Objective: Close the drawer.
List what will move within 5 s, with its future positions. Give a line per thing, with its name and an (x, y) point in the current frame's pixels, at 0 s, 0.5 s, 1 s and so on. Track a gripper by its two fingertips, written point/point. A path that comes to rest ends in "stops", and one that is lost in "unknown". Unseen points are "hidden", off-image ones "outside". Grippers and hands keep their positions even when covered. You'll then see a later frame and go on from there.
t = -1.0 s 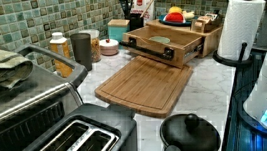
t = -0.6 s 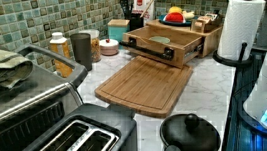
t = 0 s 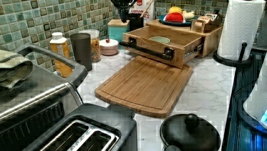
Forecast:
wooden drawer with black handle: (162, 46) (162, 46) (162, 46) (162, 46) (163, 45) (165, 45) (170, 43) (176, 40) (179, 39) stops
small pale green bowl: (160, 42) (160, 42) (160, 42) (160, 42) (161, 41) (162, 41) (168, 39) hidden hidden hidden hidden
black robot gripper: (123, 22)/(125, 22) (124, 34)/(127, 35) (127, 48)/(130, 48) (129, 53)/(132, 53) (133, 52)/(135, 53) (137, 51)/(139, 52) (144, 47)/(147, 48) (154, 43)/(156, 44) (159, 40)/(162, 41) stops

